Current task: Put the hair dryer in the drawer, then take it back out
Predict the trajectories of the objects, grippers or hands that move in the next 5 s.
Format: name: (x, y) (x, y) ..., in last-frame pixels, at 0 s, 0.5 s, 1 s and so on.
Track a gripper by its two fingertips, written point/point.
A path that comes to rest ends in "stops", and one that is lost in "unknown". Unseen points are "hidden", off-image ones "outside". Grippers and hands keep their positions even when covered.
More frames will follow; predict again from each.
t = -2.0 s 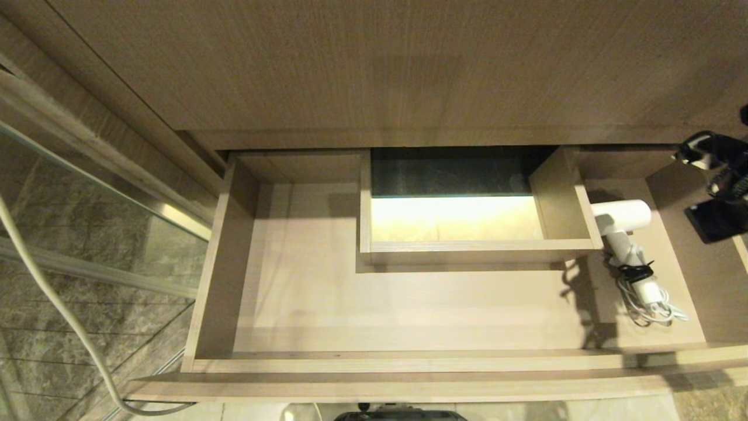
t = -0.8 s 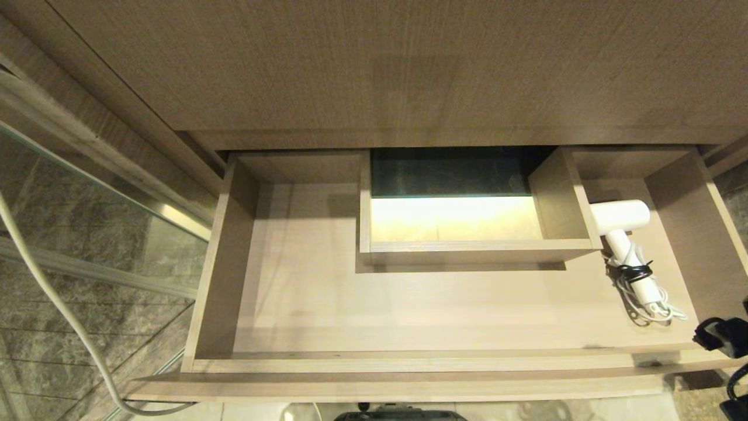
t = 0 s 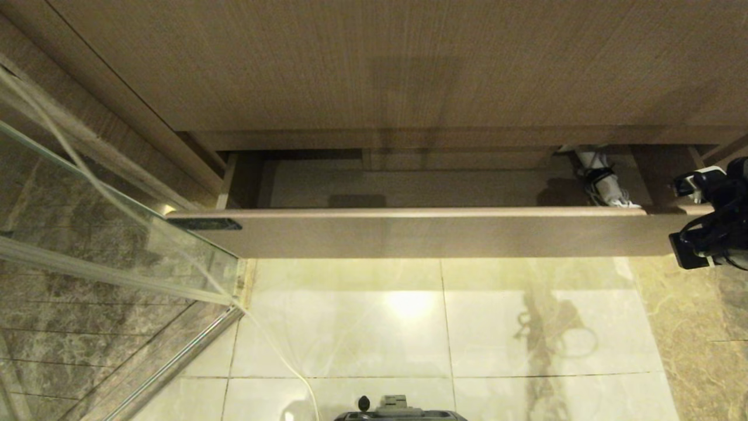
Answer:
wooden drawer: (453, 199) (452, 173) (451, 168) stops
robot's right gripper: (699, 239)/(701, 238) (715, 274)/(717, 274) outside outside outside outside outside outside outside outside outside

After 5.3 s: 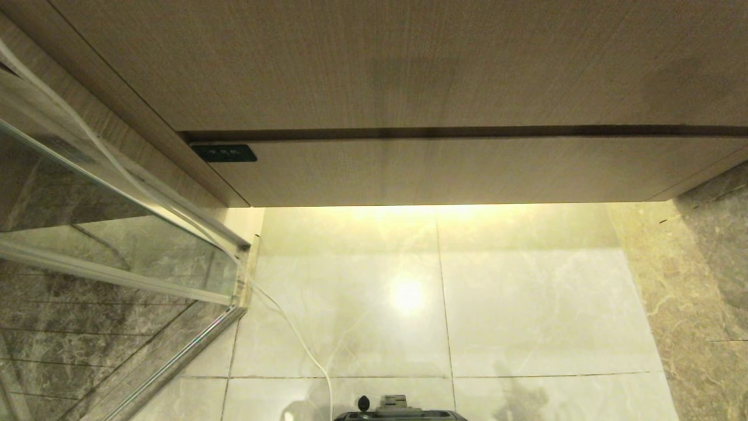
robot's right gripper: outside (652, 199)/(653, 197) (583, 226)/(584, 224) (541, 220)/(562, 185) (514, 214)/(535, 159) (506, 196)/(528, 136) (503, 196)/(523, 137) (499, 196)/(519, 138) (494, 187)/(514, 130) (495, 214)/(507, 160) (499, 208)/(513, 153)

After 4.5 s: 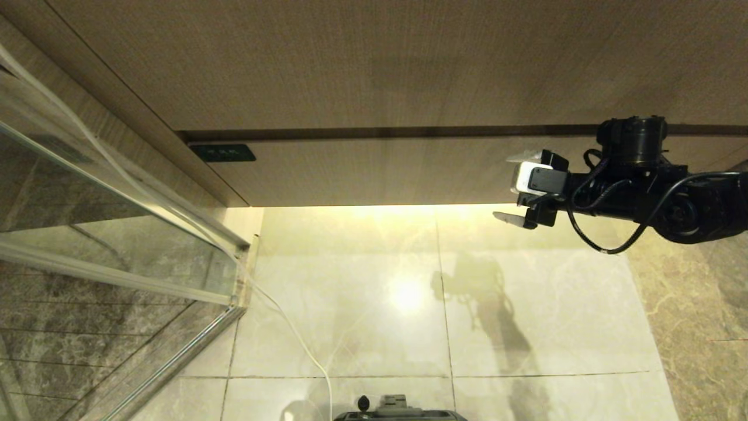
white hair dryer: hidden hidden hidden hidden hidden hidden hidden hidden (587, 146) (589, 151) (592, 163)
wooden drawer: (451, 167) (451, 167) (451, 167) (451, 167) (451, 167) (451, 168) (451, 172) (453, 187) (453, 196) (454, 201) (455, 209)
robot's right gripper: (494, 214)/(506, 161) (501, 208)/(515, 152) (513, 205)/(530, 144) (508, 189)/(526, 129) (500, 188)/(517, 130) (497, 192)/(513, 137) (515, 214)/(530, 163) (527, 233)/(543, 184) (543, 248)/(558, 195) (586, 260)/(604, 196) (670, 274)/(695, 218)

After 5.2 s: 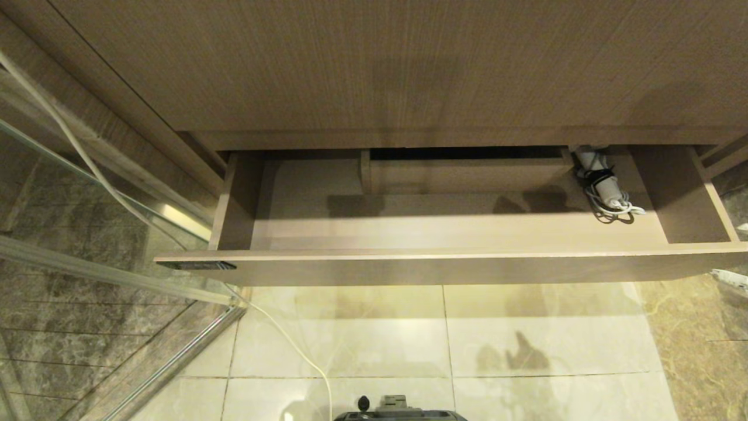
white hair dryer: (594, 168) (601, 186) (609, 204) (616, 220) (618, 228) (619, 228) (620, 228) (621, 227) (642, 220) (694, 204) hidden
wooden drawer: (456, 213) (457, 226) (458, 240) (460, 258) (460, 267) stops
robot's right gripper: (715, 270)/(741, 230) outside (731, 250)/(732, 249) (681, 226)/(699, 219) (637, 240)/(675, 226) (599, 230)/(638, 215) (585, 229)/(624, 214) (594, 227)/(613, 219) (609, 217)/(627, 210) (656, 227)/(677, 217) outside

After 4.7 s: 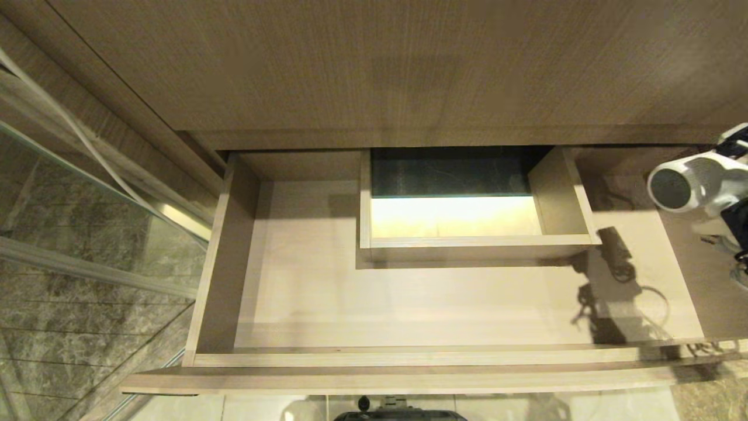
wooden drawer: (460, 268) (460, 268) (460, 268) (460, 269) (460, 270) (457, 273) (452, 279) (449, 285) (449, 305) (452, 337) (454, 354)
robot's right gripper: (699, 225)/(724, 211) outside outside outside outside outside outside outside outside outside outside

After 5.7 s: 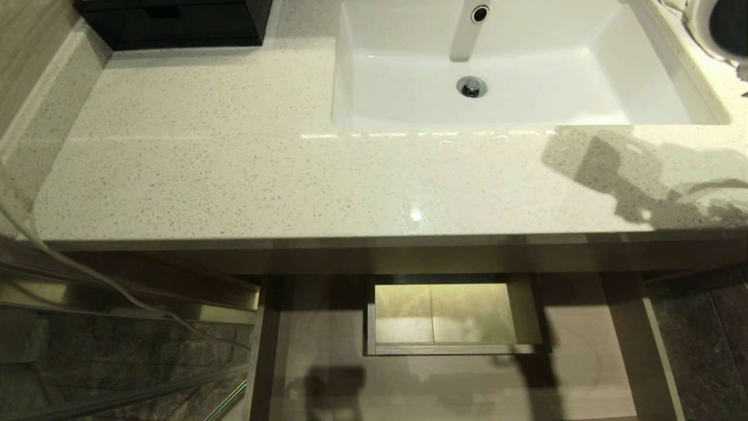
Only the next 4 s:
white hair dryer: (736, 29) (715, 74) (651, 93) (605, 112) (561, 131) (549, 136) (548, 137) (546, 137) (541, 123)
robot's right gripper: (747, 59)/outside (653, 96)/(652, 54) (591, 125)/(587, 88) (559, 141)/(554, 108) (552, 159)/(543, 117) (558, 174)/(544, 104) (632, 133)/(626, 66) outside outside

